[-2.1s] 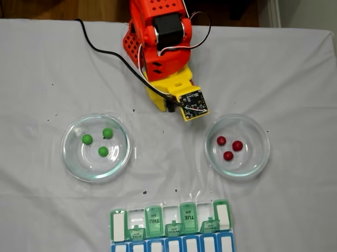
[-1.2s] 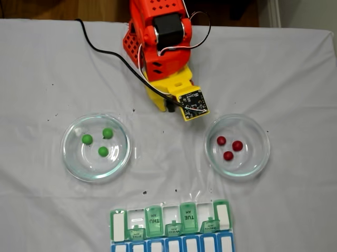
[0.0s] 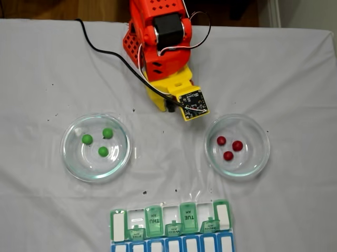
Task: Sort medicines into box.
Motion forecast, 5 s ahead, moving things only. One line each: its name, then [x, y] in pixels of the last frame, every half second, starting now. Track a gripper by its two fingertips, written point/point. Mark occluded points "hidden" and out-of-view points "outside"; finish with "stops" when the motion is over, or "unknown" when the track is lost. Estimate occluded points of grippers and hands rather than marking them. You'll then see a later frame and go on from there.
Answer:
gripper: [160, 99]/[163, 98] [160, 99]/[163, 98] [160, 99]/[163, 98] [160, 99]/[163, 98] [170, 96]/[170, 96] [198, 114]/[198, 114] [211, 140]/[211, 140] [233, 135]/[233, 135] [233, 140]/[233, 140] [229, 135]/[234, 139] [225, 130]/[238, 141]

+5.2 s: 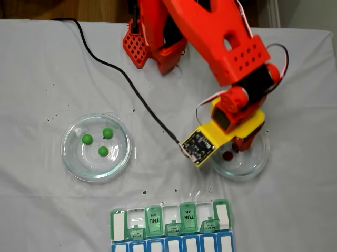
gripper: [221, 134]/[235, 148] [222, 131]/[233, 144] [225, 133]/[236, 146] [229, 137]/[242, 150] [227, 136]/[240, 150] [227, 134]/[240, 147] [226, 133]/[238, 146] [226, 126]/[237, 139] [227, 124]/[236, 134] [227, 125]/[233, 131] [226, 121]/[234, 130]

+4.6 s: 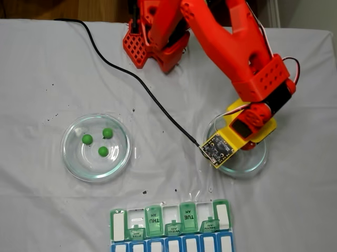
gripper: [227, 125]/[232, 131] [227, 120]/[235, 129] [229, 117]/[237, 126] [230, 116]/[232, 117] [231, 118]/[237, 124] [229, 116]/[239, 127] [227, 112]/[231, 117] [230, 120]/[234, 125] [229, 138]/[234, 143] [213, 183]/[218, 190] [201, 201]/[205, 208]

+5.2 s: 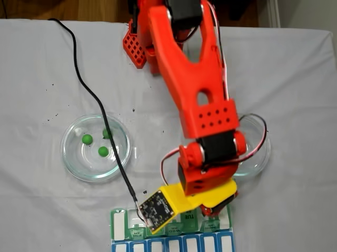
gripper: [201, 204]/[206, 210] [200, 208]/[204, 214] [199, 209]/[214, 232] [202, 191]/[207, 199] [230, 131]/[230, 131] [219, 131]/[226, 138] [222, 125]/[231, 133] [224, 121]/[234, 131] [225, 119]/[229, 123] [224, 118]/[228, 122] [226, 139]/[230, 143]

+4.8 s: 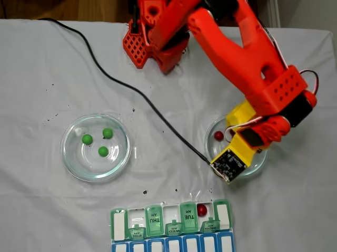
gripper: [224, 125]/[228, 129] [216, 161]/[221, 165] [168, 204]/[172, 210] [164, 217]/[168, 223] [163, 221]/[175, 235] [186, 197]/[188, 199] [223, 147]/[223, 147] [219, 129]/[225, 130] [210, 133]/[221, 131] [208, 132]/[220, 131] [208, 129]/[221, 127]

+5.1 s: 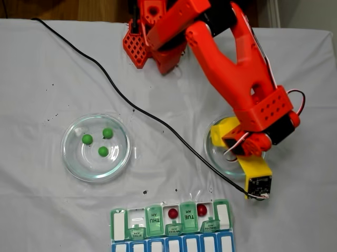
gripper: [207, 127]/[221, 126] [208, 124]/[214, 124] [210, 124]/[215, 123] [223, 160]/[230, 163] [163, 202]/[168, 207] [135, 199]/[138, 205] [132, 218]/[135, 224] [130, 221]/[137, 234] [93, 174]/[93, 174] [98, 125]/[105, 129] [96, 135]/[108, 144]

